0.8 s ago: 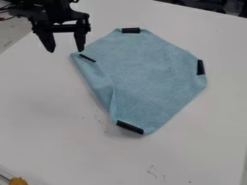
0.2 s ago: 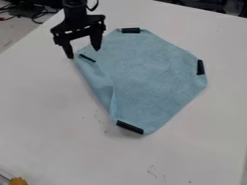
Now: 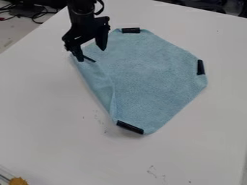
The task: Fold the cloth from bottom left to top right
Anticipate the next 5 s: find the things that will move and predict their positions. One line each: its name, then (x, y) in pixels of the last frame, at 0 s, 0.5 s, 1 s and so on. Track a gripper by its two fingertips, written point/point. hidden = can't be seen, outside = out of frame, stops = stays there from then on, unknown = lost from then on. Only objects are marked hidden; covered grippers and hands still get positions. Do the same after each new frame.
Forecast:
light blue cloth with black tape: (140, 78) (140, 78) (140, 77) (140, 77) (138, 80) (141, 76) (147, 75) (153, 71) (157, 69) (156, 70) (154, 71)
black robot gripper: (81, 61)/(103, 50) (80, 65)/(99, 54) (81, 67)/(96, 56) (83, 66)/(93, 57) (85, 66)/(88, 59) (97, 44)/(102, 37) (131, 35)/(135, 29) (159, 39)/(164, 34) (167, 50)/(173, 46) (166, 55)/(179, 53) (160, 44)/(182, 41)

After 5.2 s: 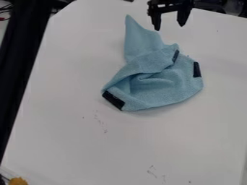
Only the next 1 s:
black robot gripper: (157, 31)/(181, 26) (133, 30)/(160, 26) (109, 29)/(138, 26)

